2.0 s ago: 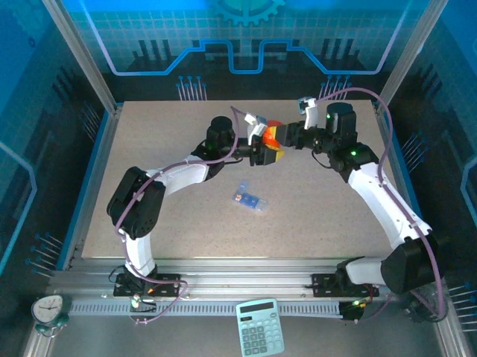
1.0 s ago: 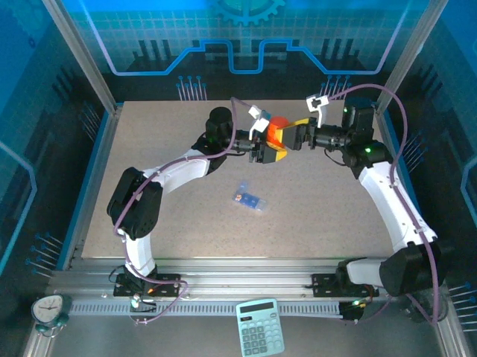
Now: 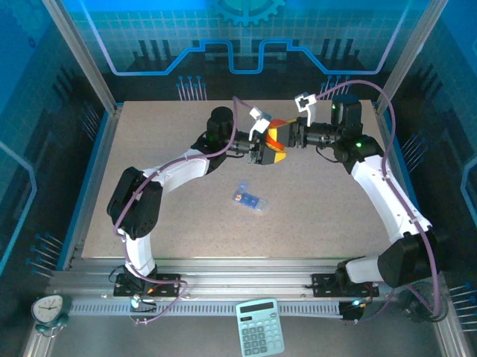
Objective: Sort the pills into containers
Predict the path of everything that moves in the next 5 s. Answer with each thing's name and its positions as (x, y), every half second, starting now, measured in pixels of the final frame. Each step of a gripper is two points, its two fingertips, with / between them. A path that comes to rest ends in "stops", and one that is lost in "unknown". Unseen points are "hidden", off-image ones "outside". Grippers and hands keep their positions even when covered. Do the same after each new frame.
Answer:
orange pill bottle: (277, 135) (294, 143) (303, 164) (306, 173) (302, 180) (302, 184) stops
robot's left gripper: (286, 147)/(285, 156) (272, 149)/(274, 166) (242, 137)/(257, 155) (217, 129)/(240, 142) (198, 128)/(225, 132) (200, 130)/(226, 134) (201, 130)/(227, 134) (206, 140)/(229, 143) (222, 144)/(223, 144) (233, 150)/(234, 150) (242, 155)/(242, 155)
robot's right gripper: (271, 131)/(277, 128) (294, 131)/(302, 131) (301, 154)/(311, 155) (302, 163)/(313, 164) (298, 169)/(312, 170) (295, 164)/(316, 166) (268, 152)/(287, 150) (249, 191)/(266, 186) (251, 196)/(268, 191) (255, 202)/(271, 197) (256, 204)/(272, 199)

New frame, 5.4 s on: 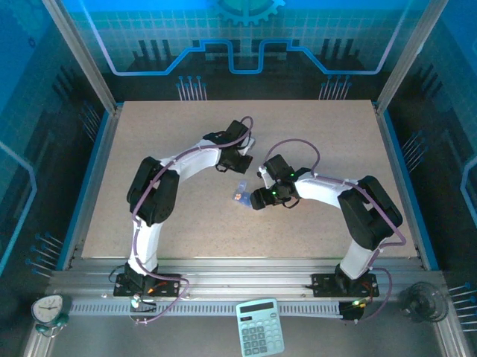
robot's left gripper: (243, 168)/(243, 168) (242, 176)/(243, 177) (243, 178)/(243, 178) (242, 179)/(242, 179) (243, 180)/(243, 180) (243, 181)/(243, 182) (240, 190)/(240, 190) (237, 196)/(237, 196) (236, 199)/(236, 199) stops

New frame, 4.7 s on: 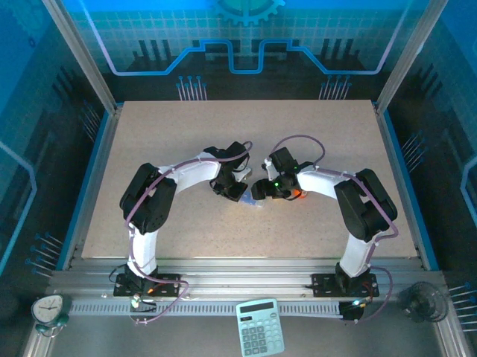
robot's left gripper: (236, 200)/(236, 200) (237, 198)/(237, 198) (238, 195)/(238, 195) (241, 190)/(241, 190) (240, 192)/(240, 192) (240, 192)/(240, 192) (240, 192)/(240, 192) (240, 192)/(240, 192) (240, 192)/(240, 192) (240, 192)/(240, 192) (240, 166)/(240, 166)

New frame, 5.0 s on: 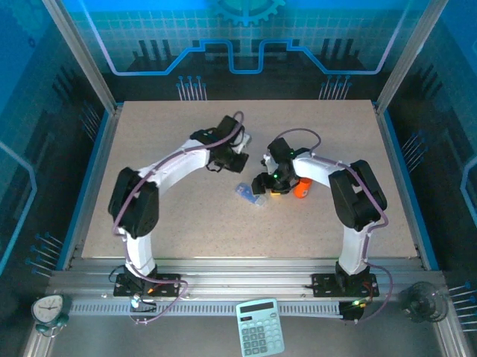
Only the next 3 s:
orange pill bottle: (303, 184) (303, 184) (303, 184) (303, 184) (297, 184) stops
robot's left gripper: (240, 167)/(241, 167) (202, 133)/(216, 136) (158, 144)/(186, 146) (151, 169)/(177, 169) (156, 168)/(181, 169) (156, 166)/(180, 166) unknown
robot's right gripper: (256, 193)/(271, 193) (273, 138)/(293, 139) (325, 142)/(350, 151) (331, 164)/(357, 170) (309, 176)/(334, 174) (307, 167)/(332, 164) unknown

